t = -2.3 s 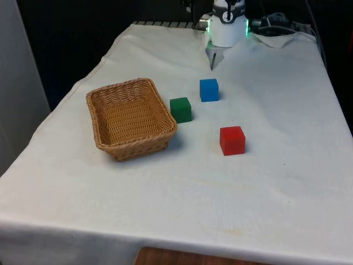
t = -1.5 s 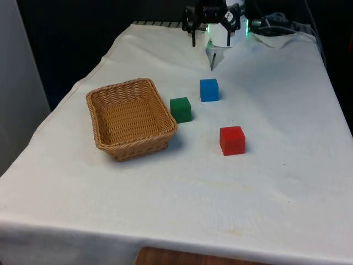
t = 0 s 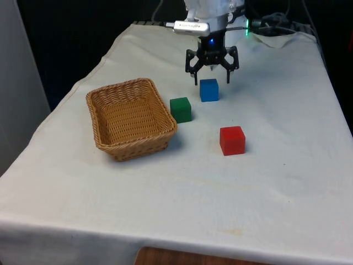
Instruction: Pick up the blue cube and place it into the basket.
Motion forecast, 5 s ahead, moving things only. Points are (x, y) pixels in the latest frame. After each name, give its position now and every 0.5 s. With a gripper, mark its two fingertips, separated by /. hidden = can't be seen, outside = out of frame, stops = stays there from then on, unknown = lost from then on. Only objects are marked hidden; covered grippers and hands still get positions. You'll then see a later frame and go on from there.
blue cube: (209, 90) (209, 90) (211, 90) (212, 90) (208, 79) (203, 63) (197, 45) (193, 30) (189, 26) (182, 30) (175, 34)
black robot gripper: (196, 84)/(228, 83) (197, 89)/(228, 87) (200, 92)/(225, 91) (202, 93)/(222, 92) (198, 82)/(218, 81) (193, 67)/(214, 65) (187, 49)/(208, 47) (182, 34)/(204, 32) (178, 30)/(200, 28) (171, 34)/(193, 32) (164, 38)/(187, 37)

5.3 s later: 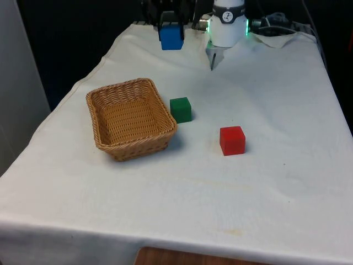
blue cube: (172, 37) (164, 42) (156, 48) (150, 53) (144, 62) (140, 72) (130, 79) (126, 97) (124, 112) (121, 115) (120, 116)
black robot gripper: (160, 40)/(183, 40) (153, 45)/(175, 45) (145, 49)/(167, 51) (139, 54)/(161, 56) (134, 61)/(154, 66) (130, 71)/(150, 77) (121, 78)/(140, 84) (117, 94)/(135, 103) (115, 108)/(132, 116) (111, 107)/(134, 118) (107, 101)/(133, 112)

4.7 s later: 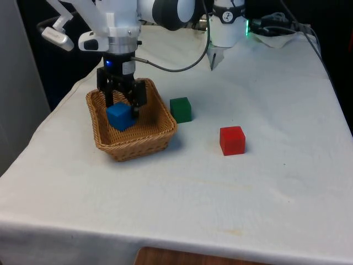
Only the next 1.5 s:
black robot gripper: (110, 107)/(135, 118) (105, 96)/(130, 106) (106, 79)/(133, 88) (117, 62)/(147, 70)

